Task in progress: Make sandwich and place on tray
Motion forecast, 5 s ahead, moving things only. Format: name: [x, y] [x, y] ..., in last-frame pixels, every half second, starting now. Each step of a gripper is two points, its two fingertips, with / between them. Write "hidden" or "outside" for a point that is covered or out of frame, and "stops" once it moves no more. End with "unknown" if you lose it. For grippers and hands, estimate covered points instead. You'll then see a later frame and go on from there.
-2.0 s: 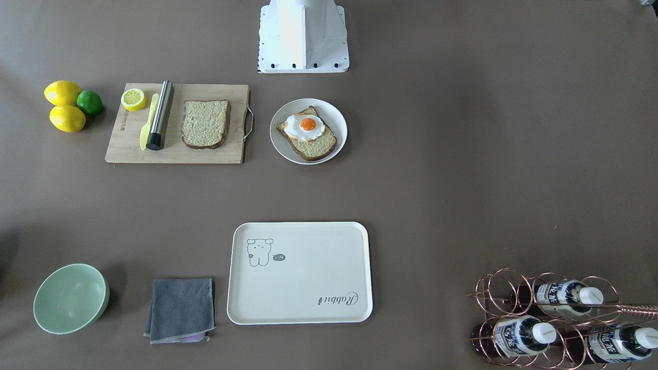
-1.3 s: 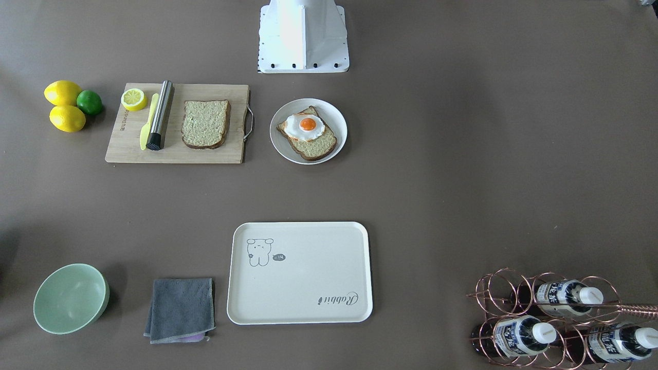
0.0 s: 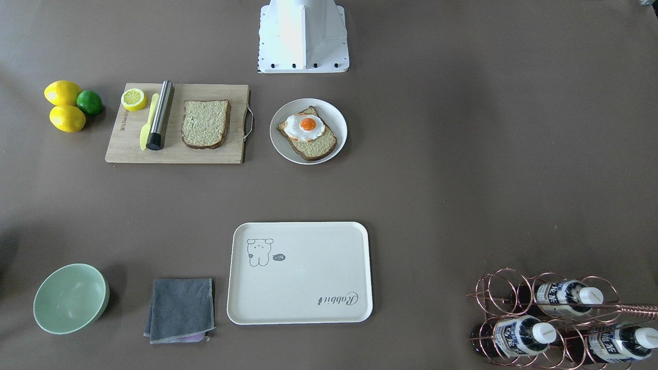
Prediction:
robot's left gripper: outside outside outside outside outside outside outside outside outside outside/[650, 138] [656, 166]/[609, 150]
robot's right gripper: outside outside outside outside outside outside outside outside outside outside [4, 182]/outside

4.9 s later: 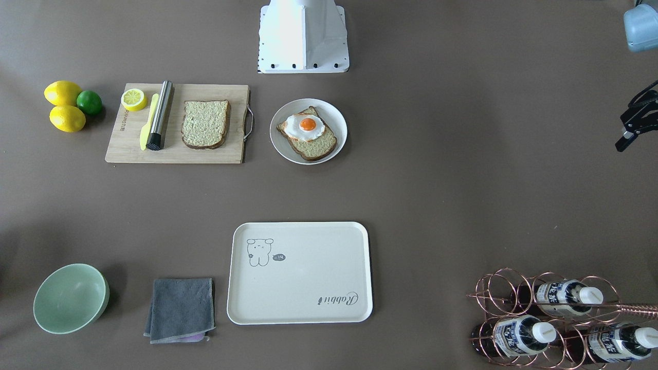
robot's left gripper: outside/[620, 149] [605, 173]/[562, 155] [568, 188]/[526, 168] [558, 188]/[518, 169] [542, 184]/[505, 167] [526, 184]/[491, 169] [524, 184]/[489, 170] stops
robot's right gripper: outside [106, 179]/[57, 187] [156, 172]/[111, 183] [185, 141]/[146, 150] [177, 123]/[141, 130] [184, 119]/[151, 125] [200, 116]/[168, 122] [203, 118]/[173, 124] [200, 123]/[177, 127] stops

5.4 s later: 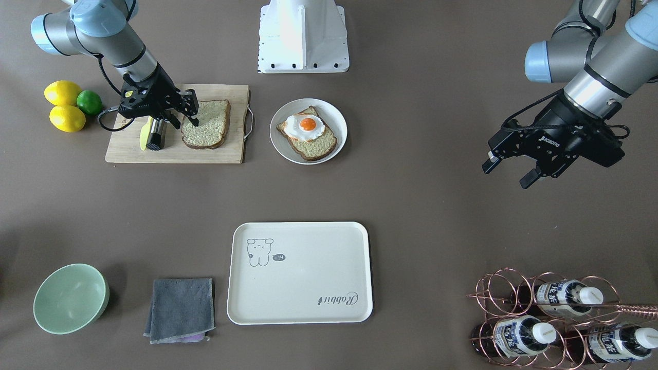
plain bread slice: [206, 123] [209, 123] [214, 115] [223, 107] [255, 113] [282, 118] [295, 122] [304, 125] stops
robot's right gripper: [197, 125]/[179, 128] [192, 126]/[189, 126] [193, 116]/[191, 116] [204, 107]/[203, 107] [237, 112]/[236, 113] [265, 120]/[264, 120] [278, 123]/[277, 124] [289, 127]/[288, 128] [289, 125]/[288, 126] [290, 127]/[286, 129] [296, 121]/[278, 131]

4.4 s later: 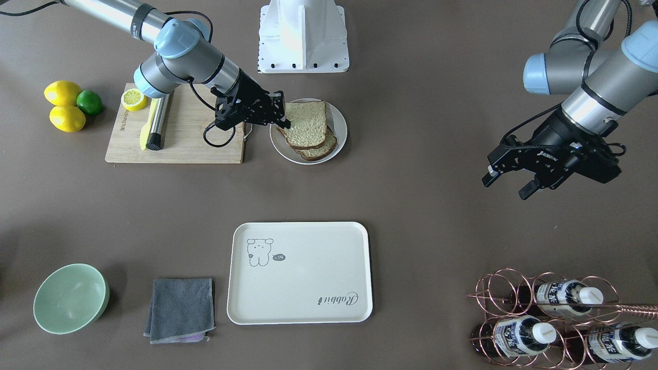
robot's left gripper: [520, 196]/[486, 184] [520, 196]/[486, 184] [512, 194]/[478, 181] [447, 178]/[414, 166] [386, 156]/[355, 144] [359, 142]/[333, 132] [356, 136]/[330, 127] [355, 133]/[334, 127] [353, 132]/[336, 127] stops
robot's right gripper: [289, 127]/[287, 128] [294, 124]/[281, 131] [294, 114]/[269, 130] [273, 119]/[244, 132] [223, 158]/[189, 161] [161, 180]/[120, 183] [108, 184]/[63, 188] [78, 182]/[31, 187] [73, 183]/[26, 187] [68, 186]/[21, 190] [68, 186]/[21, 190]

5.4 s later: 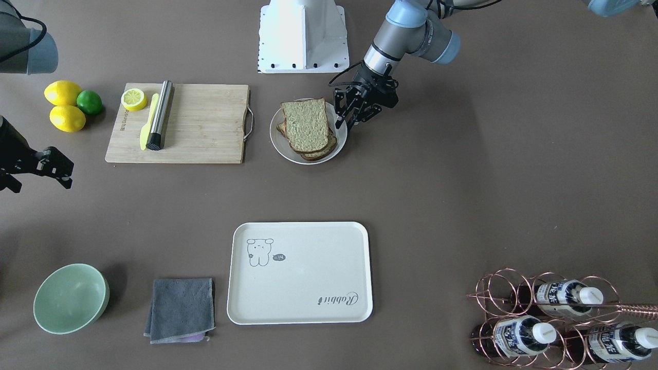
plain bread slice: [306, 125] [307, 118] [307, 111] [307, 104] [302, 103] [294, 108] [287, 112] [280, 129] [273, 151] [272, 177] [275, 207]
round white plate: [308, 132] [307, 131] [306, 130] [304, 130] [300, 131] [298, 137] [295, 143] [293, 159] [292, 180] [293, 206] [297, 235]
brown-crusted bread slice: [307, 135] [306, 134] [305, 133] [303, 132] [298, 133] [295, 139] [292, 146] [291, 162] [290, 183] [292, 209] [296, 238]
fried egg: hidden hidden hidden [301, 120] [296, 120] [292, 127] [287, 134] [284, 151] [281, 174] [282, 200] [285, 230]
robot's left gripper: [346, 131]/[337, 128] [340, 129]/[339, 129] [341, 130]/[340, 130] [342, 131]/[341, 131] [339, 130]/[338, 130] [341, 131]/[339, 131] [337, 132]/[336, 132] [326, 135]/[325, 135] [324, 151]/[323, 151] [321, 186]/[320, 187] [324, 225]/[324, 225]

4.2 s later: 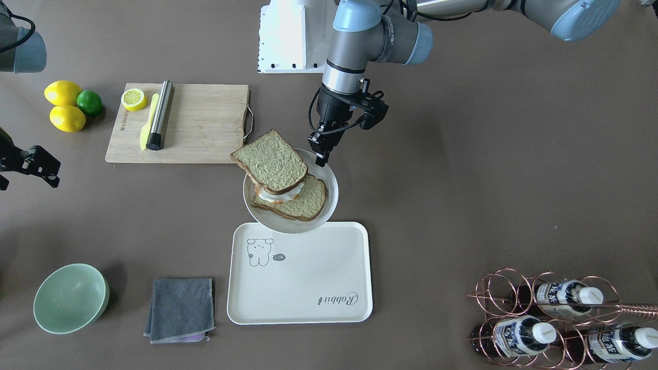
plain bread slice: [270, 161] [273, 191] [276, 221] [279, 248] stops
round white plate: [291, 190] [295, 219] [299, 249] [302, 275] stops
brown-crusted bread slice: [290, 193] [294, 222] [298, 251] [301, 278] stops
fried egg: [280, 184] [283, 214] [287, 244] [290, 271] stops
robot's left gripper: [322, 165]/[321, 166] [323, 205]/[322, 206] [328, 234]/[327, 235] [331, 241]/[331, 242] [333, 240]/[329, 244] [341, 228]/[320, 247] [367, 206]/[342, 223] [425, 182]/[392, 188] [490, 184]/[451, 183] [520, 186]/[483, 187] [613, 184]/[575, 177]
robot's right gripper: [56, 184]/[8, 187] [56, 184]/[9, 186] [56, 184]/[9, 187] [56, 184]/[9, 187] [56, 184]/[9, 187] [53, 185]/[6, 188] [49, 183]/[2, 186] [28, 184]/outside outside outside outside

